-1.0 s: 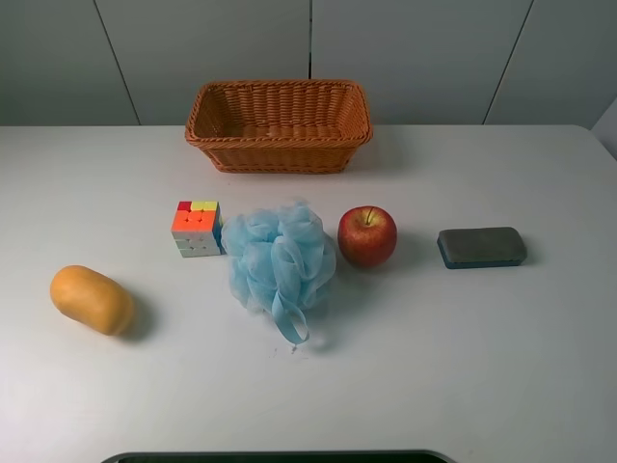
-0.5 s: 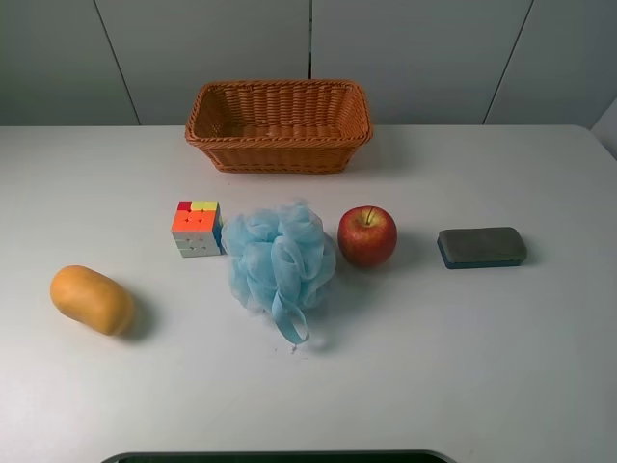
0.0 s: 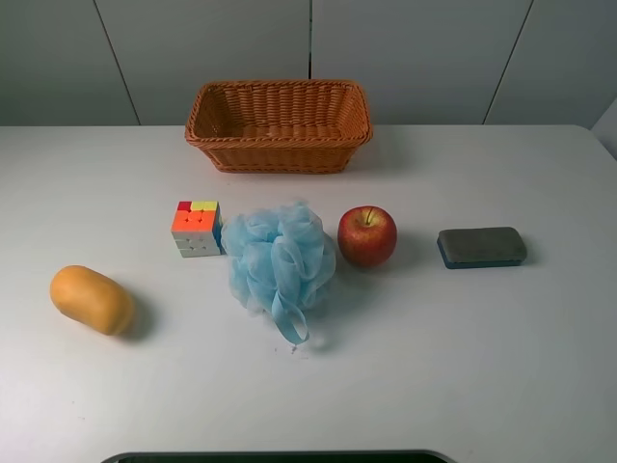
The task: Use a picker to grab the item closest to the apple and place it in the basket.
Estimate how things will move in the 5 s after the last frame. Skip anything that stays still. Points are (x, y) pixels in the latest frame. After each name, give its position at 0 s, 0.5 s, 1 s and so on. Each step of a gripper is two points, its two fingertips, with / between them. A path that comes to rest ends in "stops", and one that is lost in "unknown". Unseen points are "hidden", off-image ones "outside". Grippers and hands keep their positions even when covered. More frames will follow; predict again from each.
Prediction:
light blue mesh bath sponge: (280, 262) (280, 262) (280, 262) (280, 262) (280, 262) (281, 266) (279, 269) (280, 267) (279, 257) (275, 224) (267, 142)
black robot gripper: outside outside outside (148, 160)/(100, 133) (264, 232)/(223, 198) (306, 275)/(264, 241) (299, 293)/(268, 261) (288, 286)/(276, 272) (287, 274)/(276, 262) (282, 239)/(272, 228) (274, 152)/(264, 142)

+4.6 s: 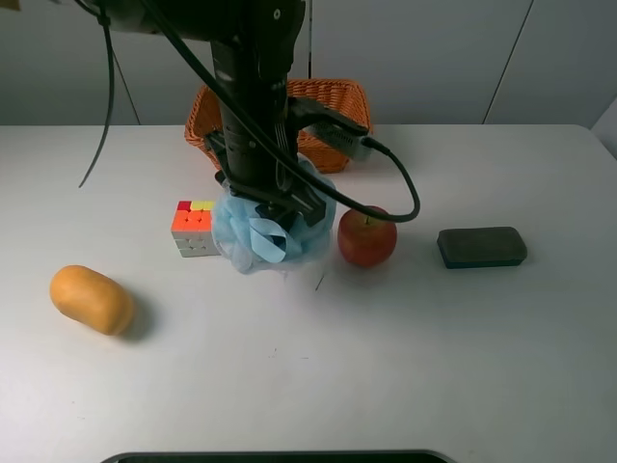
light blue mesh bath sponge: (274, 216) (265, 124) (258, 47) (263, 56) (282, 83) (288, 95) (294, 105) (299, 105) stops
black robot gripper: (281, 231)/(271, 220) (273, 132)/(263, 123) (266, 54)/(257, 45) (273, 77)/(266, 66) (300, 95)/(290, 84) (292, 79)/(263, 66) (269, 65)/(223, 48) (166, 61)/(112, 36) (80, 57)/(19, 25) outside outside

